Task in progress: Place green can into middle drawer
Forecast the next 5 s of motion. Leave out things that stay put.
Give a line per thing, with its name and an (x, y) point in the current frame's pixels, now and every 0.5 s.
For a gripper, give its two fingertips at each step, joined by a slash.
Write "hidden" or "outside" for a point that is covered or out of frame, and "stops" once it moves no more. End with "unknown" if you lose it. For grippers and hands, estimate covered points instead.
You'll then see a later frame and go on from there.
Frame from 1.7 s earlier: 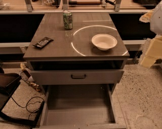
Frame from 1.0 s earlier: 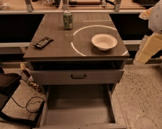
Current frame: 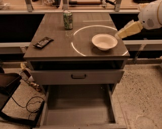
robot gripper: (116, 37)/(138, 6) (110, 30)/(135, 3) (105, 23)/(132, 1) (93, 21)/(119, 0) (83, 19)/(107, 1) (74, 19)/(97, 2) (67, 18)/(89, 4) (61, 18)/(83, 5) (58, 19)/(79, 7) (57, 21)/(77, 10) (56, 22)/(75, 11)

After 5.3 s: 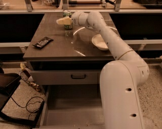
green can: (68, 20) (68, 20) (67, 20) (67, 20) (66, 20) (66, 14) (68, 8) (71, 9) (72, 19) (72, 35) (73, 46)
robot gripper: (57, 22)/(75, 11) (59, 19)/(73, 12) (61, 17)/(70, 12) (60, 17)/(69, 12) (59, 17)/(68, 12) (59, 11)/(69, 6) (61, 4)/(71, 0) (63, 6)/(74, 0) (62, 17)/(76, 7) (63, 33)/(77, 24) (64, 45)/(77, 35)

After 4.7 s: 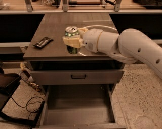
green can: (73, 40) (73, 49) (73, 57) (70, 64) (67, 73) (64, 84) (62, 94) (60, 94) (59, 96) (60, 99) (60, 101)
robot gripper: (64, 39)/(77, 29) (64, 48)/(77, 38) (64, 57)/(76, 46) (61, 64)/(73, 53) (59, 74)/(69, 63) (57, 84)/(66, 74) (55, 95)/(62, 84) (53, 96)/(61, 85) (53, 98)/(60, 89) (54, 101)/(60, 91) (55, 104)/(61, 94)

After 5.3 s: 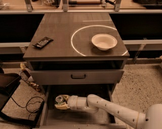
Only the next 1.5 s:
green can: (60, 102) (59, 103) (58, 105) (57, 105)
robot gripper: (55, 106)/(61, 95) (54, 107)/(60, 97) (53, 108)/(59, 98) (53, 109)/(58, 99)

